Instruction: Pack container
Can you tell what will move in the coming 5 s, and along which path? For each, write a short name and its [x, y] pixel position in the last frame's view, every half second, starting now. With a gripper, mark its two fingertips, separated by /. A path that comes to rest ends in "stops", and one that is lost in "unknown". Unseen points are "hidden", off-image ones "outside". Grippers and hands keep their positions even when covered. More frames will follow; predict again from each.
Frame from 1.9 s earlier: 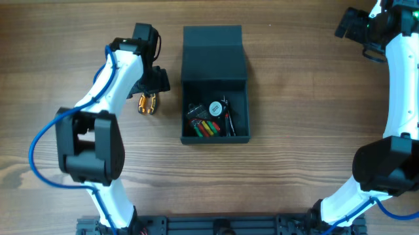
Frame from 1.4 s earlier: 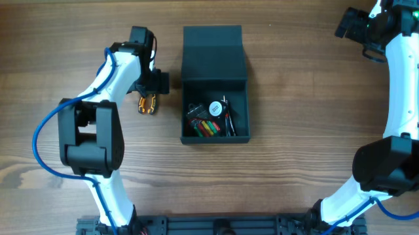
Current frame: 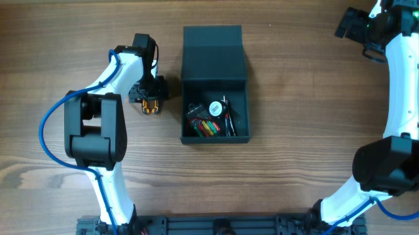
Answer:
orange and black pliers: [150, 97] [152, 96] [152, 89] [167, 82] [197, 100] [196, 114] [194, 120] stops
robot's left gripper: [144, 101]/[164, 100] [146, 101]/[162, 100] [144, 90]/[159, 89] [159, 81]/[176, 79] [195, 100]/[211, 100] [199, 108]/[213, 108] [141, 85]/[164, 81] [88, 88]/[121, 84] [98, 88]/[127, 87] [112, 86]/[138, 85] [110, 89]/[130, 89]

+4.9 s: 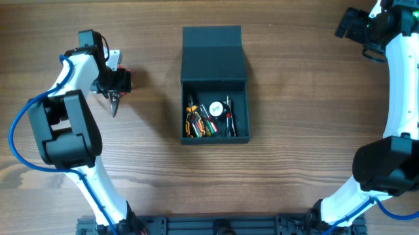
red-handled snips: [119, 89] [120, 81] [120, 72] [134, 70] [205, 91] [216, 104] [213, 116] [207, 109] stops
robot's left gripper: [111, 89]/[131, 89] [114, 90]/[126, 91] [109, 82]/[122, 83] [122, 63]/[135, 65] [202, 83]/[214, 89] [215, 98]/[226, 103] [209, 113]/[221, 120] [196, 103]/[209, 109] [204, 90]/[225, 100] [188, 31]/[188, 31] [170, 40]/[170, 40]
robot's right gripper: [341, 28]/[375, 41] [341, 28]/[375, 41] [341, 28]/[375, 41] [341, 28]/[375, 41] [341, 28]/[375, 41] [341, 28]/[375, 41] [341, 28]/[375, 41] [341, 28]/[375, 41] [341, 28]/[375, 41] [337, 27]/[349, 29] [288, 64]/[288, 64]

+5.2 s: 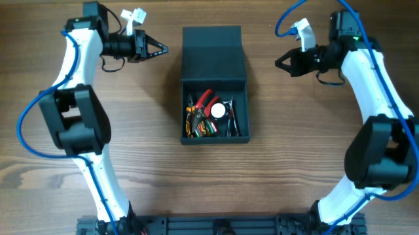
dark box with hinged lid: [215, 86] [215, 86] [215, 86] [214, 85] [214, 86] [213, 83] [212, 78] [212, 78] [213, 88] [216, 109] [215, 110]
robot's left gripper: [167, 48]/[167, 48] [165, 74]/[165, 74] [179, 79]/[179, 79] [185, 79]/[185, 79] [187, 76]/[187, 76] [185, 78]/[185, 78] [177, 60]/[177, 60] [164, 56]/[164, 56] [150, 54]/[150, 54] [150, 54]/[150, 54] [216, 89]/[216, 89]
robot's right gripper: [277, 63]/[277, 63] [269, 70]/[269, 70] [254, 78]/[254, 78] [252, 76]/[252, 76] [244, 75]/[244, 75] [242, 65]/[242, 65] [240, 52]/[240, 52] [241, 49]/[241, 49] [243, 49]/[243, 49] [248, 65]/[248, 65] [268, 63]/[268, 63]

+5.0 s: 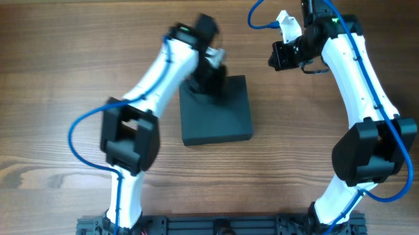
robot's left gripper: [216, 89]/[216, 89] [218, 109]/[232, 111] [204, 106]/[235, 112] [152, 76]/[186, 71] [152, 76]/[186, 71] [152, 76]/[186, 71] [152, 76]/[186, 71] [152, 76]/[186, 71] [152, 76]/[186, 71] [151, 76]/[185, 71] outside
robot's right gripper: [268, 63]/[268, 63] [297, 48]/[328, 50] [313, 35]/[347, 37] [313, 35]/[347, 37] [314, 32]/[349, 33] [392, 38]/outside [326, 105]/[368, 105] [323, 112]/[362, 112] [308, 118]/[342, 119] stops

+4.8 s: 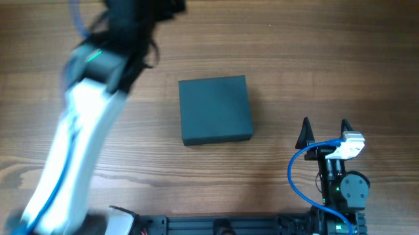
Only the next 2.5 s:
robot's left gripper: outside outside/[39, 60] [89, 121]/[122, 112] [100, 130]/[131, 121] [105, 131]/[135, 124] [100, 133]/[129, 123]

